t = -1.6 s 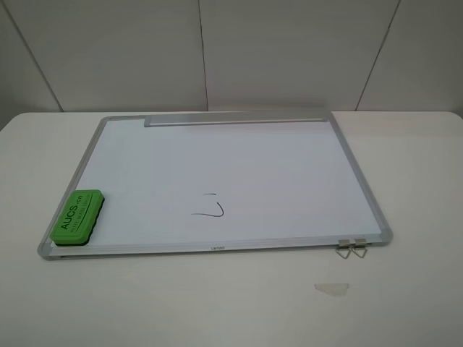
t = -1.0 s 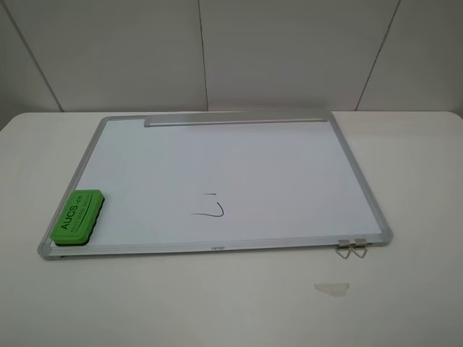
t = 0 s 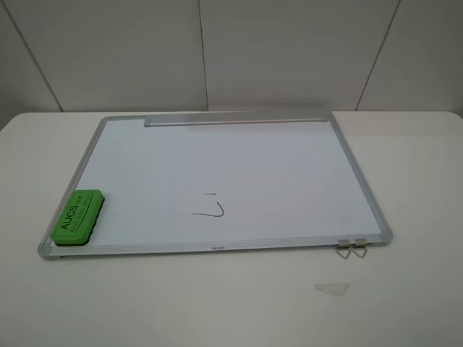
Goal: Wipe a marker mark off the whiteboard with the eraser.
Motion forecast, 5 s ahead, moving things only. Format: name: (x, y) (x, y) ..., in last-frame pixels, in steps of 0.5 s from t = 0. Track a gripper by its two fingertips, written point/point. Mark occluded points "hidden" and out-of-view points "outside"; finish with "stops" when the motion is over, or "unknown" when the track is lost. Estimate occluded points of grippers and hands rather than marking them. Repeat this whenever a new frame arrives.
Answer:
green whiteboard eraser: (77, 217) (77, 217) (77, 217) (77, 217) (77, 217) (77, 217) (77, 217) (76, 217) (76, 217) (93, 179) (146, 153)
black robot gripper: outside outside outside (30, 204)/(74, 195) (42, 203)/(85, 196) (53, 204)/(94, 199) (55, 210)/(95, 207) (57, 216)/(96, 214) (58, 219)/(96, 217) (78, 178)/(113, 181) (132, 148)/(164, 158)

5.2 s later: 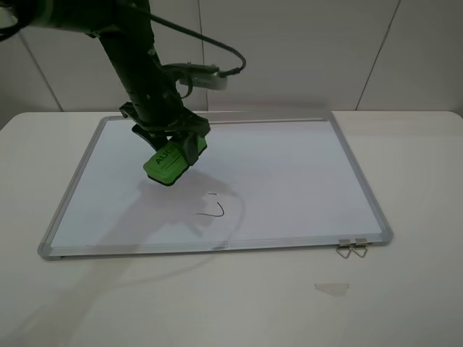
green whiteboard eraser: (175, 159) (190, 174) (206, 190) (221, 205) (204, 189) (205, 193) (223, 210) (200, 191) (182, 194) (132, 195) (81, 199)
black robot gripper: (162, 152)/(192, 164) (179, 167)/(205, 182) (197, 181)/(217, 199) (214, 196)/(230, 217) (196, 181)/(214, 200) (197, 184)/(213, 205) (215, 200)/(231, 222) (191, 182)/(210, 202) (171, 185)/(195, 202) (118, 190)/(149, 200) (64, 199)/(104, 201)

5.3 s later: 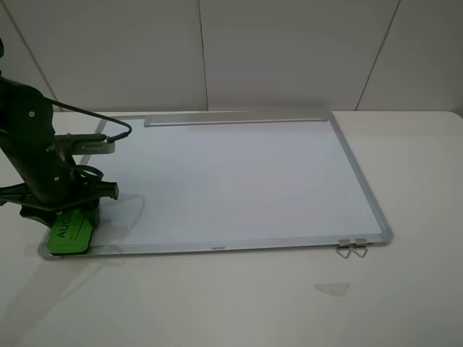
green whiteboard eraser: (74, 227) (74, 214) (75, 208) (78, 207) (75, 210) stops
black robot gripper: (55, 227)/(95, 227) (55, 213)/(95, 213) (55, 208)/(94, 206) (55, 209)/(96, 205) (30, 200)/(77, 200) (5, 209)/(32, 213) outside outside outside outside outside

